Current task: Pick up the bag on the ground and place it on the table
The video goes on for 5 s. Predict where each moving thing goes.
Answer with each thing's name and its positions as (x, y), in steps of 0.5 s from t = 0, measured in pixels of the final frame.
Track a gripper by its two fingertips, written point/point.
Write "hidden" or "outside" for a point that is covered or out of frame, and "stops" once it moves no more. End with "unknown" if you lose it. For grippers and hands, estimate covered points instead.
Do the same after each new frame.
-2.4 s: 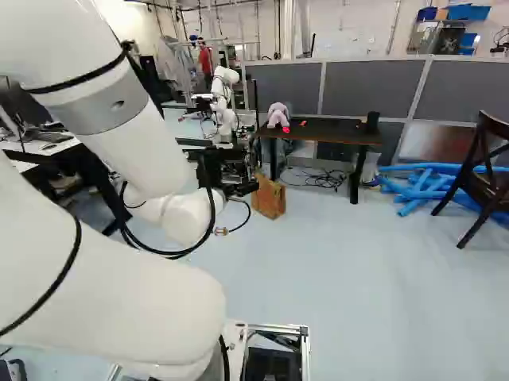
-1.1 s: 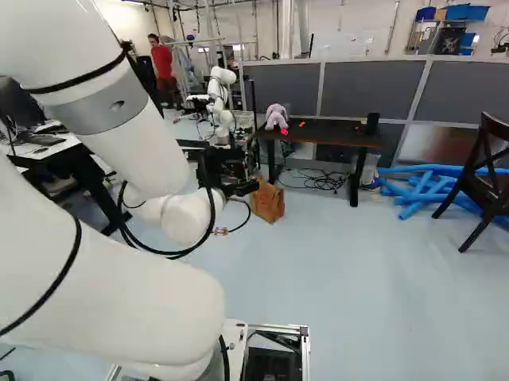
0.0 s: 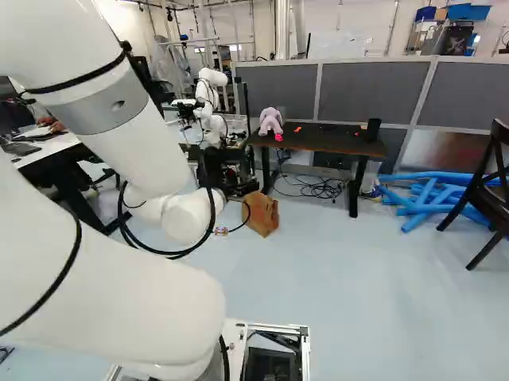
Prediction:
brown paper bag: (260, 213) (255, 222) (251, 233) (249, 248) (248, 259) (246, 270) (245, 275) stops
black two-finger gripper: (224, 172)/(250, 171) (224, 172)/(250, 171) (224, 172)/(250, 171) (224, 172)/(250, 171) (224, 172)/(249, 171) (223, 172)/(248, 171) (222, 173)/(247, 171) (220, 176)/(244, 174) (218, 182)/(241, 179) (217, 190)/(240, 186) (216, 198)/(239, 193)

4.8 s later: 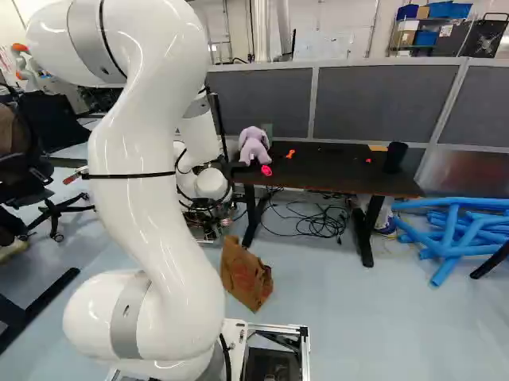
black two-finger gripper: (216, 194)/(239, 190) (216, 203)/(239, 197) (217, 214)/(239, 207) (218, 223)/(240, 215) (219, 232)/(240, 222) (220, 240)/(241, 230) (222, 248)/(242, 237) (224, 255)/(243, 243) (226, 261)/(244, 248) (227, 266)/(244, 252) (229, 269)/(245, 256)

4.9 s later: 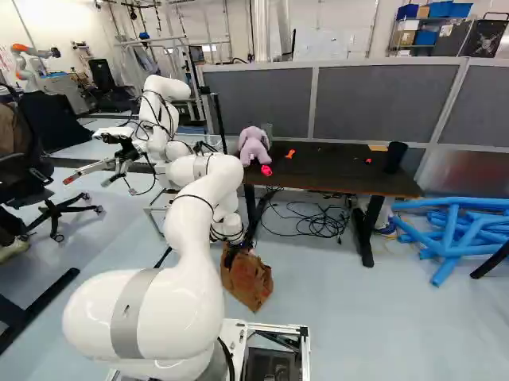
black two-finger gripper: (228, 269)/(245, 255) (234, 267)/(243, 258) (238, 264)/(241, 260) (239, 264)/(241, 261) (239, 264)/(241, 261) (239, 264)/(241, 261) (238, 262)/(241, 259) (238, 259)/(240, 256) (237, 255)/(239, 253) (236, 253)/(239, 251) (234, 251)/(237, 249)

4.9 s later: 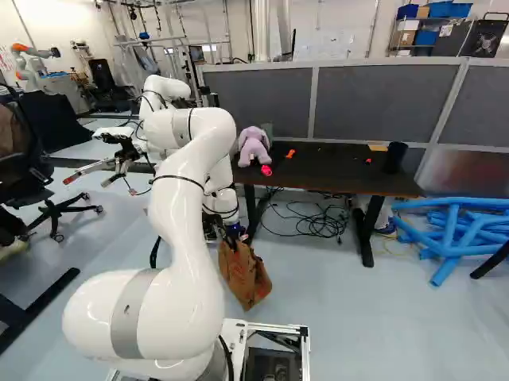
brown paper bag: (243, 272) (242, 271) (239, 269) (238, 268) (235, 267) (236, 267) (237, 267) (237, 265) (238, 262) (239, 256) (242, 248)
black two-finger gripper: (235, 252)/(238, 249) (233, 248)/(236, 246) (231, 246)/(234, 244) (228, 244)/(231, 241) (227, 240)/(230, 238) (227, 239)/(230, 237) (227, 237)/(230, 235) (227, 234)/(230, 232) (227, 230)/(230, 227) (229, 224)/(232, 221) (231, 216)/(235, 213)

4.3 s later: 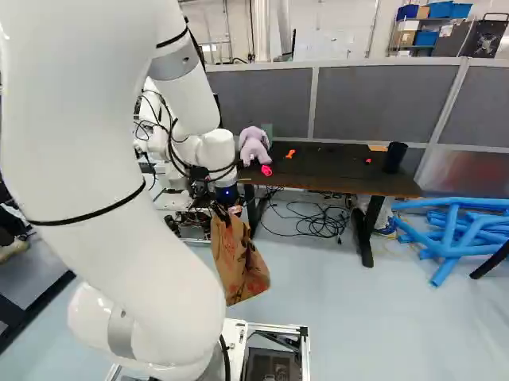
brown paper bag: (238, 260) (241, 251) (244, 243) (247, 234) (246, 229) (245, 224) (244, 216) (241, 208) (241, 201) stops
black two-finger gripper: (227, 227)/(231, 225) (230, 219)/(234, 216) (233, 211)/(236, 208) (235, 203)/(239, 200) (233, 197)/(237, 194) (231, 191)/(235, 187) (228, 182)/(233, 179) (225, 173)/(230, 170) (223, 166)/(228, 162) stops

